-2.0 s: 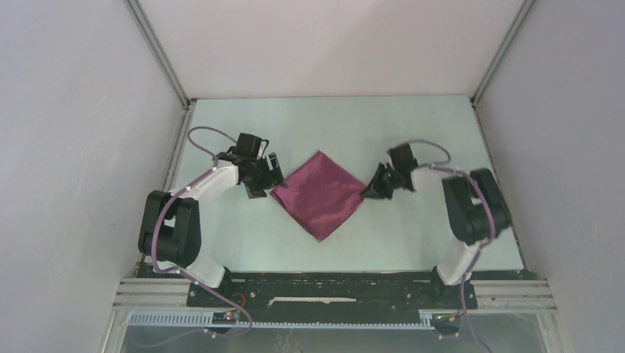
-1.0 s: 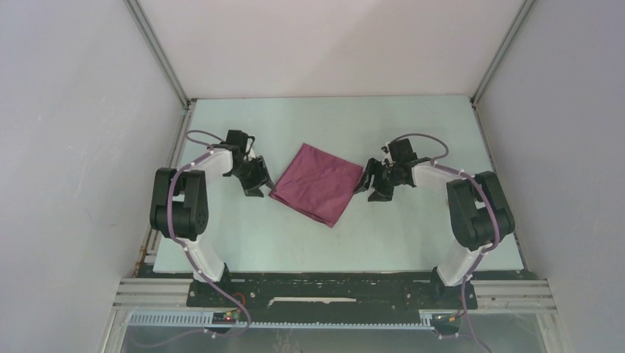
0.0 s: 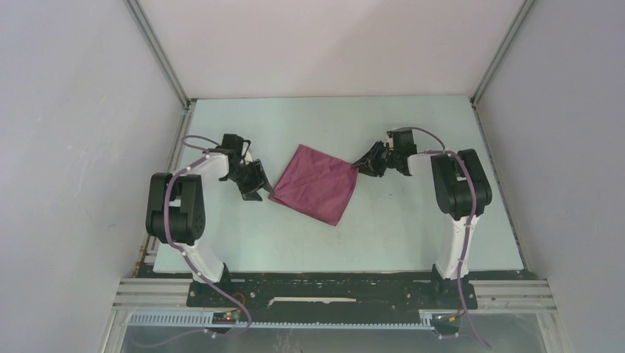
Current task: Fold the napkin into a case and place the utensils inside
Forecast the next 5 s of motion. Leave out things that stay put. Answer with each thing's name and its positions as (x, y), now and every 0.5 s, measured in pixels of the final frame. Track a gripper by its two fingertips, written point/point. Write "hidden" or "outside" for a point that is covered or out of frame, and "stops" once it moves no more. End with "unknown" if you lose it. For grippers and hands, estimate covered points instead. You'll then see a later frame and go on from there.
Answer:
maroon cloth napkin: (314, 184) (314, 185) (313, 185) (313, 185) (318, 187) (322, 192) stops
robot's left gripper: (262, 199)/(273, 193) (265, 201)/(270, 198) (257, 198)/(271, 191) (266, 200)/(271, 197) (277, 204)/(277, 204) (287, 223)/(287, 223) (279, 230)/(291, 218) (291, 189)/(301, 181) (296, 170)/(303, 158) (284, 165)/(292, 151) (293, 170)/(300, 156)
robot's right gripper: (352, 166)/(354, 169) (351, 164)/(352, 166) (347, 178)/(358, 187) (336, 213)/(346, 221) (345, 211)/(354, 217) (357, 215)/(368, 220) (358, 209)/(370, 214) (342, 162)/(353, 167) (334, 156)/(343, 165) (336, 152)/(345, 163) (292, 177)/(302, 185)

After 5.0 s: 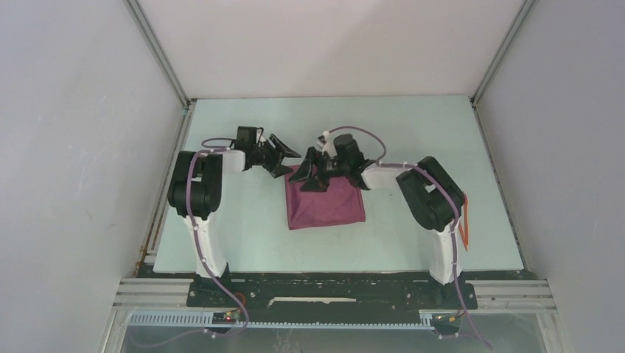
robot's left gripper: (292, 170)/(300, 156) (289, 171)/(297, 156) (283, 167)/(301, 158) (271, 198)/(291, 192) (270, 196)/(291, 190) (270, 196)/(291, 190) (272, 203)/(291, 197) (282, 222)/(291, 220) (282, 227)/(289, 224) stops
robot's right gripper: (290, 180)/(300, 188) (280, 216)/(292, 222) (350, 201)/(360, 205) (364, 214)/(371, 217) (358, 219)/(364, 222) (357, 219)/(361, 221) (357, 220)/(357, 220) (327, 199)/(327, 199) (304, 186)/(304, 186) (294, 179)/(294, 179) (289, 168)/(289, 168)

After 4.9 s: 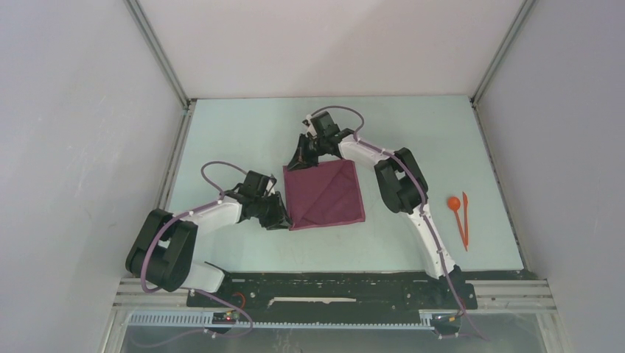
robot's left gripper: (287, 227)/(292, 224) (288, 226)/(293, 224) (287, 227)/(293, 224) (279, 229)/(287, 226) (278, 231)/(286, 228) (280, 225)/(288, 222) (294, 216)/(296, 215) (293, 224)/(298, 222) (287, 216)/(294, 213) (288, 225)/(292, 223) (288, 208)/(297, 204)
robot's right gripper: (289, 169)/(289, 169) (291, 168)/(291, 168) (290, 167)/(290, 167) (290, 167)/(290, 167) (290, 168)/(290, 168) (284, 165)/(289, 167) (310, 161)/(321, 168) (317, 162)/(328, 170) (328, 155)/(339, 163) (327, 153)/(336, 161) (327, 145)/(338, 152)

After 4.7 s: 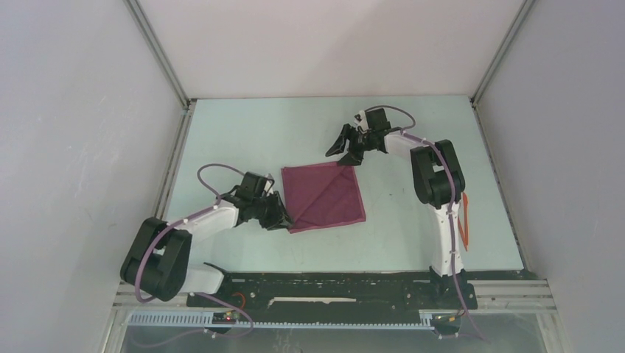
robot's left gripper: (288, 225)/(293, 223) (278, 190)/(288, 183) (282, 153)/(288, 150) (281, 163)/(286, 162) (284, 169)/(286, 168) (285, 169)/(285, 169) (284, 168)/(284, 168) (283, 168)/(283, 168) (278, 170)/(282, 168) (259, 162)/(265, 159) (262, 167)/(267, 164)
robot's right gripper: (328, 154)/(338, 162) (329, 146)/(342, 152) (323, 183)/(336, 187) (324, 188)/(336, 191) (324, 190)/(336, 193) (332, 169)/(342, 176) (331, 160)/(340, 169) (325, 156)/(337, 162) (294, 204)/(309, 197) (279, 223)/(288, 217) (288, 222)/(292, 220)

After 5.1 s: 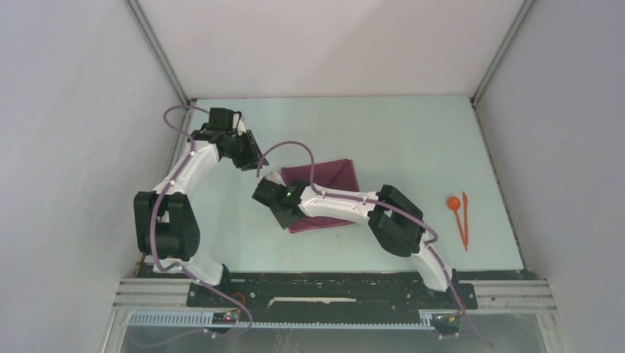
maroon cloth napkin: (323, 196) (323, 196) (323, 196) (323, 196) (324, 195) (326, 192) (327, 192) (327, 192) (326, 192) (305, 202) (280, 214)
robot's left gripper: (262, 166)/(267, 163) (262, 165)/(267, 163) (261, 165)/(266, 162) (261, 164)/(265, 162) (260, 164)/(264, 161) (256, 181)/(269, 165) (284, 188)/(292, 168) (286, 184)/(291, 172) (287, 179)/(288, 177) (244, 177)/(244, 177) (226, 171)/(226, 171)
robot's right gripper: (288, 222)/(292, 220) (290, 222)/(292, 221) (288, 224)/(293, 221) (288, 228)/(295, 223) (295, 221)/(295, 221) (300, 212)/(300, 212) (300, 211)/(300, 211) (299, 207)/(299, 207) (300, 209)/(300, 209) (265, 223)/(265, 223) (252, 230)/(252, 230)

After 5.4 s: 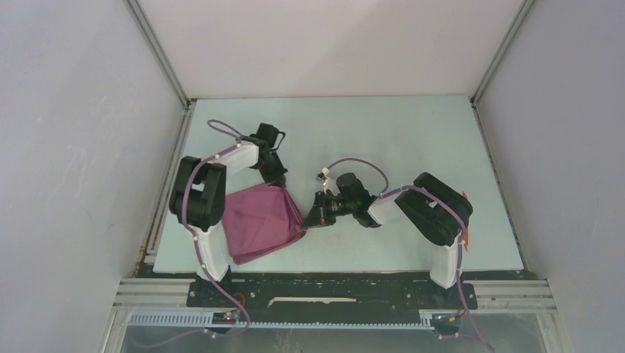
maroon cloth napkin: (261, 222) (275, 210) (278, 210) (278, 210) (278, 210) (278, 210) (279, 210) (279, 211) (278, 211) (290, 211) (309, 211)
robot's left gripper: (283, 184)/(283, 184) (293, 155)/(310, 148) (298, 208)/(318, 207) (304, 228)/(312, 228) (306, 233)/(315, 233) (310, 237)/(314, 237) (316, 235)/(316, 235) (311, 233)/(323, 234) (280, 209)/(297, 206) (270, 208)/(288, 204) (266, 214)/(281, 204)
robot's right gripper: (300, 227)/(300, 227) (317, 231)/(325, 232) (322, 229)/(329, 231) (318, 228)/(322, 230) (314, 228)/(317, 229) (316, 230)/(316, 230) (316, 230)/(316, 230) (320, 228)/(325, 230) (312, 233)/(320, 234) (319, 234)/(319, 234) (353, 224)/(357, 225)

